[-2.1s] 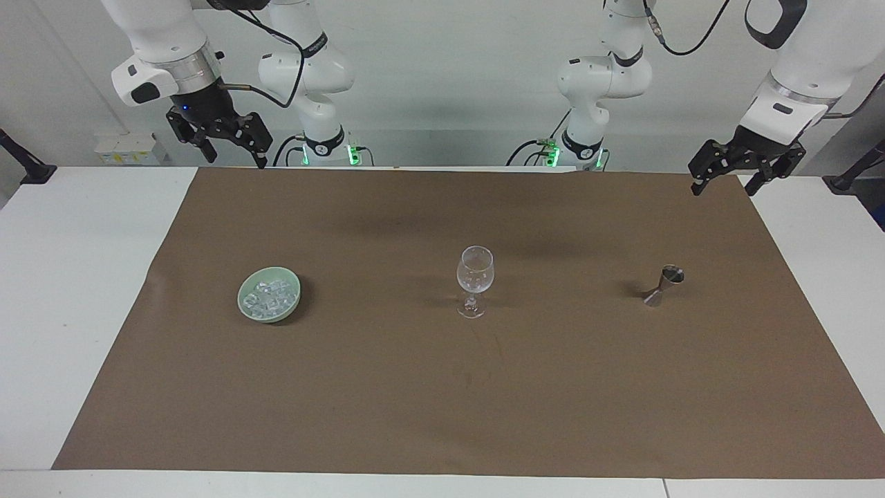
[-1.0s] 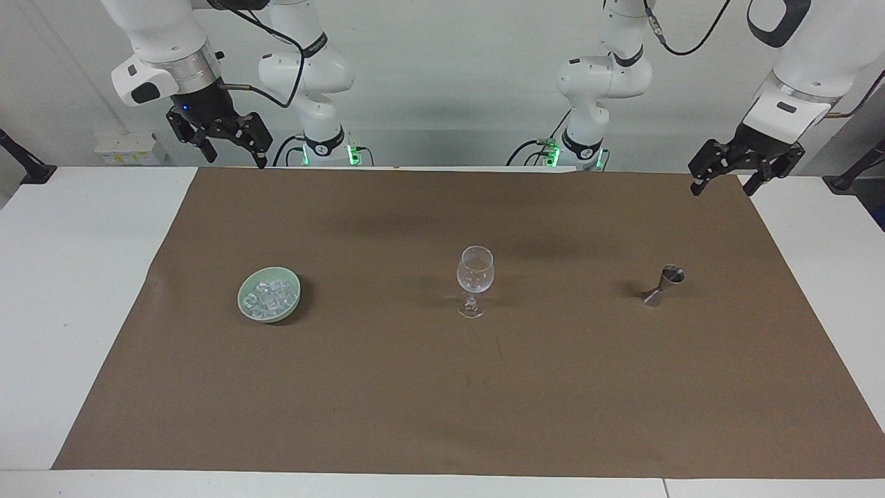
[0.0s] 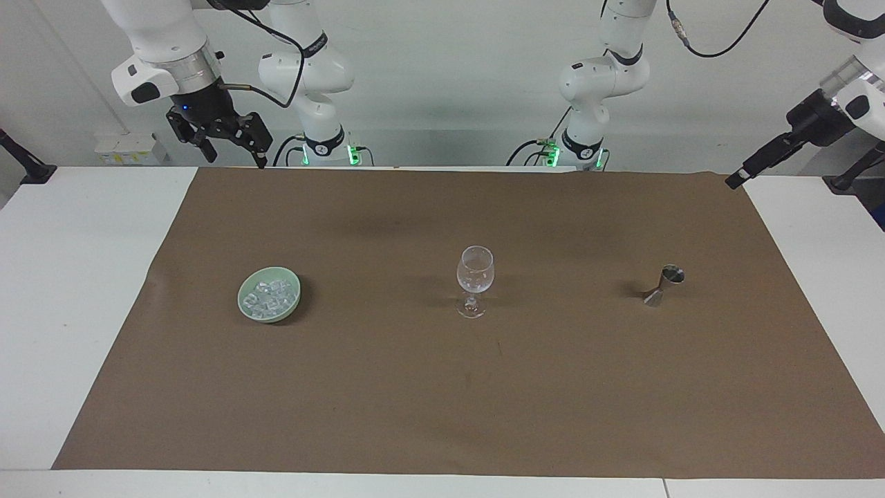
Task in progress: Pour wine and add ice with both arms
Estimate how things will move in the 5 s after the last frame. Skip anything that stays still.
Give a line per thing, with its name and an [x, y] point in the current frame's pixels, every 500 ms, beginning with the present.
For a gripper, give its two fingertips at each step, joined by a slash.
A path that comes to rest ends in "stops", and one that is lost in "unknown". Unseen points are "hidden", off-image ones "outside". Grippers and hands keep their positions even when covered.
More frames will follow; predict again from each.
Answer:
robot's left gripper: [732, 183]/[748, 173] [736, 180]/[733, 165] [741, 187]/[725, 166] [739, 205]/[720, 181] [734, 230]/[714, 202] [725, 250]/[706, 220] [715, 266]/[697, 234] [708, 281]/[691, 248] [700, 291]/[683, 259] [684, 299]/[670, 266] [678, 303]/[665, 270]

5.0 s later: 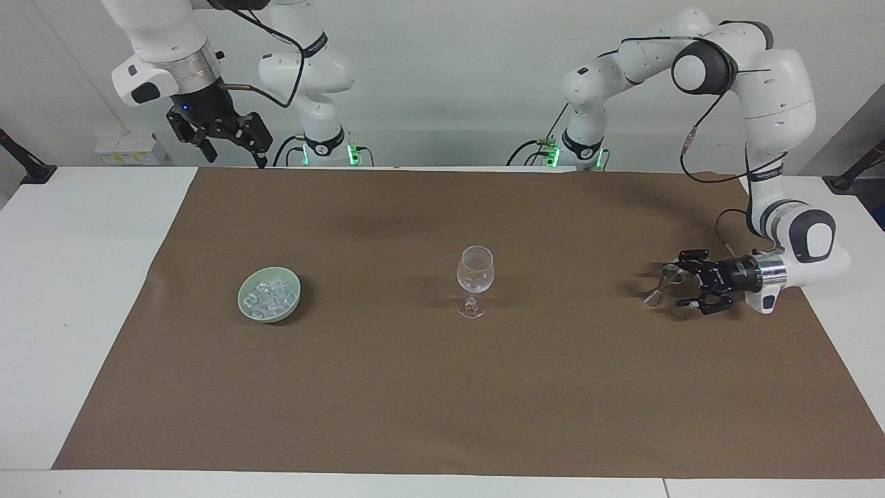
robot's left gripper: [678, 303]/[664, 270] [673, 307]/[659, 275] [670, 309]/[656, 277] [671, 308]/[657, 277] [671, 306]/[657, 275] [668, 305]/[655, 274] [665, 303]/[654, 275] [662, 299]/[652, 275] stops

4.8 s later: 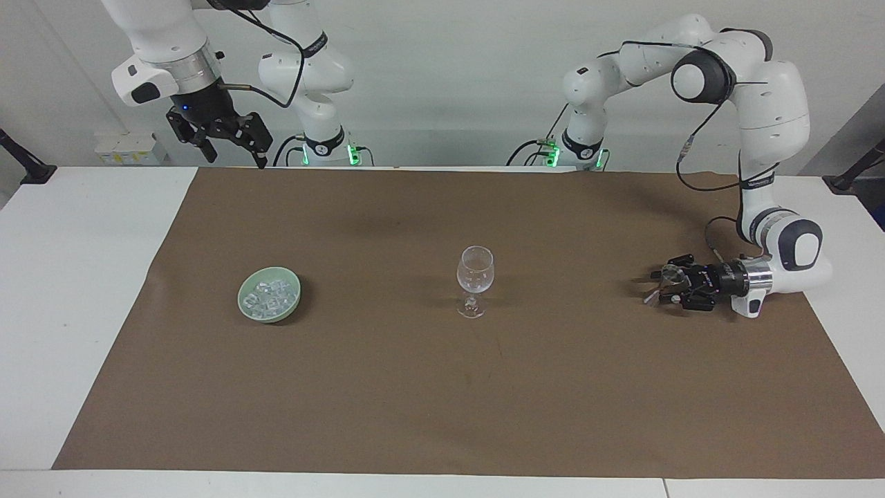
metal jigger: [664, 285] [664, 285] [664, 285] [661, 282] [661, 283] [661, 284] [662, 285] [662, 285] [655, 295] [652, 300] [641, 302]
robot's left gripper: [661, 297]/[653, 277] [660, 296]/[653, 278] [658, 293]/[653, 281] [657, 291]/[654, 283] [657, 291]/[654, 283] [658, 292]/[655, 284] [658, 293]/[655, 285] [657, 296]/[653, 288] [651, 303]/[648, 295] [649, 309]/[645, 301] [638, 311]/[634, 303]

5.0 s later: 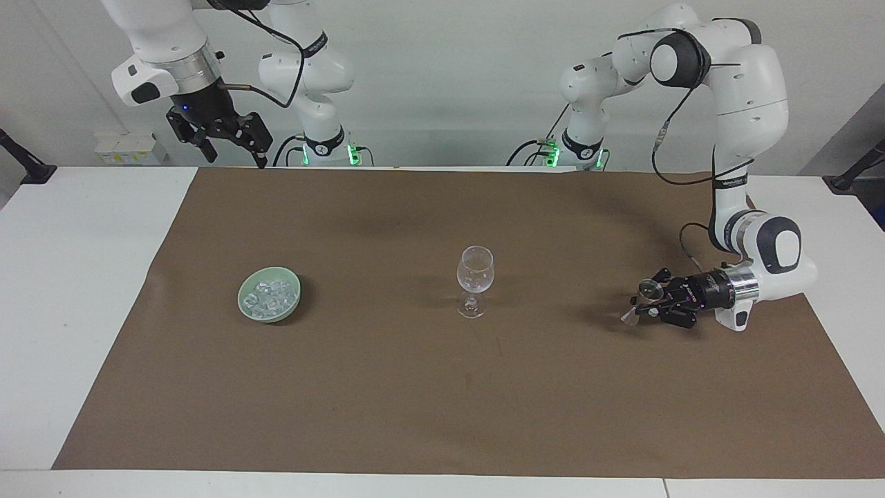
metal jigger: [642, 302] [627, 303] [609, 304] [596, 302] [580, 296] [573, 292] [564, 285] [547, 285] [541, 286] [537, 283] [524, 280]
robot's left gripper: [638, 311]/[634, 303] [624, 312]/[619, 304] [603, 316]/[598, 307] [586, 311]/[581, 303] [576, 307]/[570, 298] [569, 301]/[564, 293] [565, 297]/[558, 289] [548, 297]/[542, 290] [543, 298]/[536, 291] [536, 295]/[529, 288] [526, 292]/[519, 285]

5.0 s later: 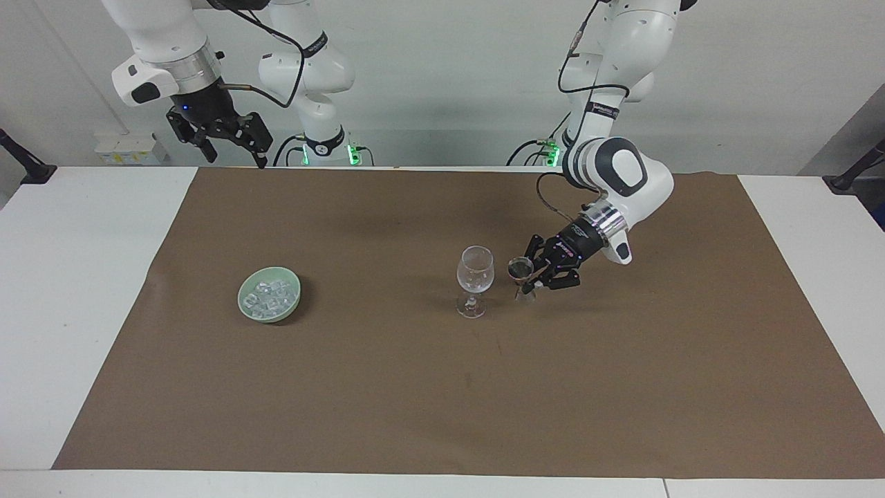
metal jigger: [523, 279] [517, 275] [517, 274] [516, 273] [514, 273] stops
robot's left gripper: [525, 292]/[518, 285] [519, 288]/[512, 281] [520, 287]/[514, 280] [517, 286]/[510, 279] [517, 286]/[511, 280] [516, 284]/[510, 279] [514, 283]/[509, 278] stops

